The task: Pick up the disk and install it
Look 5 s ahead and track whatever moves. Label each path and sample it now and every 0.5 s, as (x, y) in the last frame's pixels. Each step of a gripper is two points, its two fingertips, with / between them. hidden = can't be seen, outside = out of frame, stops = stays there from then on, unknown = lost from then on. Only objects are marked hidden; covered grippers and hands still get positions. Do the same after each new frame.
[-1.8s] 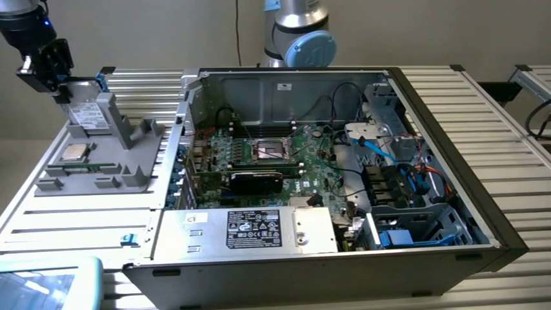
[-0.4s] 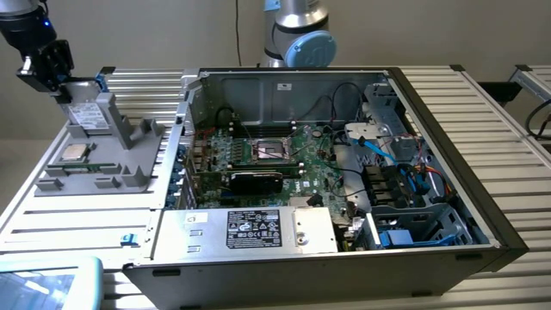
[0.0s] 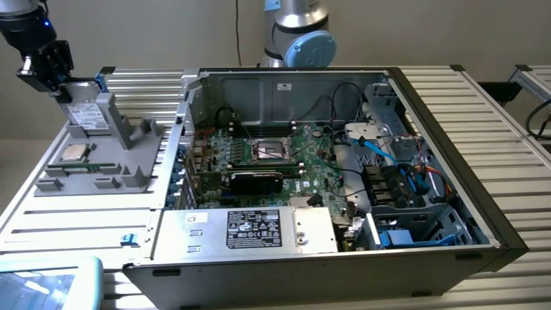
hard disk in blue caddy: (90, 109) (90, 109) (90, 108) (90, 107) (90, 106) (88, 103) (86, 99) (82, 88) (79, 78) (75, 68) (77, 59)
gripper: (75, 99)/(70, 107) (75, 99)/(70, 107) (76, 97)/(71, 105) (76, 97)/(71, 104) (76, 95)/(71, 103) (75, 95)/(69, 102) (71, 89)/(66, 97) (66, 80)/(60, 88) (61, 70)/(54, 78) (57, 60)/(51, 67) (57, 49)/(50, 56)

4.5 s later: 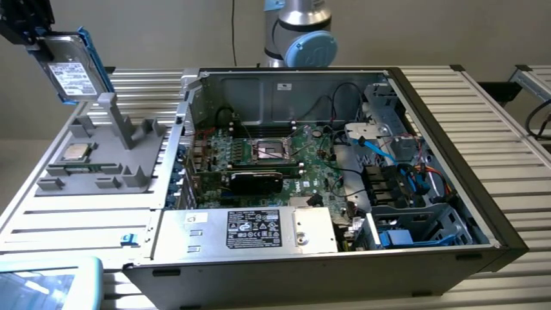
hard disk in blue caddy: (75, 68) (77, 59) (78, 51) (80, 43) (83, 38) (86, 33) (88, 27) (90, 26) (95, 30) (101, 33) (108, 35)
gripper: (57, 60)/(51, 67) (57, 49)/(50, 56) (58, 40)/(51, 47) (61, 33)/(54, 40) (63, 26)/(55, 33) (64, 19)/(57, 26) (66, 12)/(59, 19) (68, 10)/(60, 17) (71, 14)/(63, 21) (78, 17)/(70, 24) (87, 19)/(80, 27)

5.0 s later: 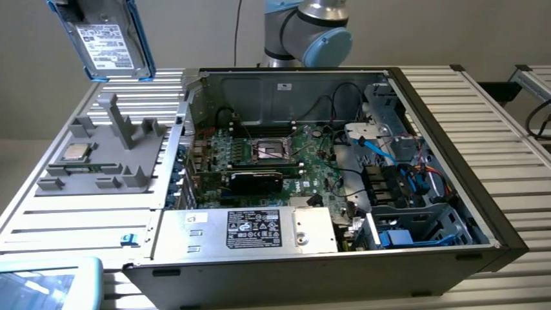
hard disk in blue caddy: (108, 35) (117, 36) (126, 37) (135, 38) (146, 38) (157, 37) (168, 38) (179, 39) (189, 41) (201, 43) (214, 46)
gripper: (87, 19)/(80, 27) (97, 21)/(90, 29) (106, 23)/(99, 31) (113, 22)/(107, 30) (123, 21)/(117, 29) (135, 19)/(129, 28) (149, 19)/(144, 27) (160, 19)/(156, 28) (169, 21)/(165, 30) (180, 23)/(177, 33) (193, 26)/(190, 35)

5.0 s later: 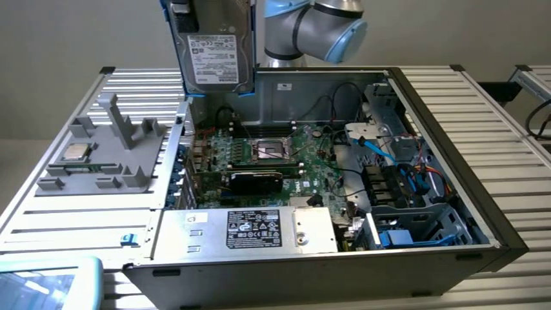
hard disk in blue caddy: (214, 46) (228, 48) (243, 52) (254, 56) (268, 59) (282, 62) (296, 66) (309, 71) (323, 75) (338, 78) (353, 81)
gripper: (193, 26)/(190, 35) (207, 28)/(205, 38) (221, 31)/(219, 41) (232, 35)/(231, 45) (244, 39)/(244, 49) (258, 41)/(259, 52) (271, 45)/(273, 57) (283, 50)/(285, 62) (297, 54)/(299, 67) (311, 56)/(315, 69) (324, 58)/(329, 72)

